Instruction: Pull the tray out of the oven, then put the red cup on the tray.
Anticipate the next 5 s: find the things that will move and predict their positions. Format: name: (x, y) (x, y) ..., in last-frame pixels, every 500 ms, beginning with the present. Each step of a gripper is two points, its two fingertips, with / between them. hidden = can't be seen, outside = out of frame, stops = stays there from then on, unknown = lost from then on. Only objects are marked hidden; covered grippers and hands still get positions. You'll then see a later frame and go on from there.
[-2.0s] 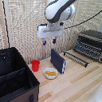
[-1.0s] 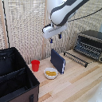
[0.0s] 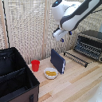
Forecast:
gripper: (69, 35)/(63, 41) (74, 34)/(68, 41) (77, 35)/(72, 42) (80, 38)/(75, 45) (82, 40)/(77, 46) (83, 42)/(79, 48) (86, 44)/(81, 50) (89, 45)/(84, 51) (89, 45)/(85, 51) (88, 46)/(87, 48) (85, 47)/(85, 47)

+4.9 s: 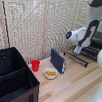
dark metal oven tray: (93, 44) (90, 46) (88, 47) stops
gripper: (86, 47)/(86, 47) (82, 48)/(82, 49) (80, 49)/(80, 49) (80, 48)/(78, 52) (77, 40)/(75, 47) (76, 33)/(73, 41) (76, 32)/(71, 39) (76, 30)/(70, 37) (72, 28)/(65, 34) (65, 28)/(57, 32) (58, 32)/(49, 34)

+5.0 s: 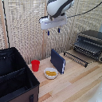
red cup: (36, 66) (36, 66) (36, 66) (36, 66) (36, 66) (36, 66) (36, 66) (37, 65) (38, 59) (39, 51) (41, 43)
gripper: (58, 32)/(49, 34) (52, 40)/(43, 41) (50, 47)/(41, 48) (48, 53)/(39, 55) (46, 58)/(38, 60) (46, 62)/(37, 64) (47, 64)/(38, 65) (44, 64)/(40, 65) (42, 63)/(41, 63) (42, 54)/(42, 54) (45, 42)/(44, 42)

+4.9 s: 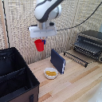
red cup: (40, 45) (44, 35) (53, 28) (60, 28) (68, 28) (75, 29) (81, 32) (85, 35) (86, 38) (87, 42) (87, 44)
gripper: (44, 44)/(44, 44) (49, 33)/(49, 34) (57, 27)/(57, 27) (66, 25)/(66, 25) (74, 26)/(74, 26) (79, 28)/(79, 28) (86, 31)/(85, 31) (92, 35)/(91, 35) (93, 41)/(92, 41) (93, 43)/(92, 43) (95, 41)/(91, 41)

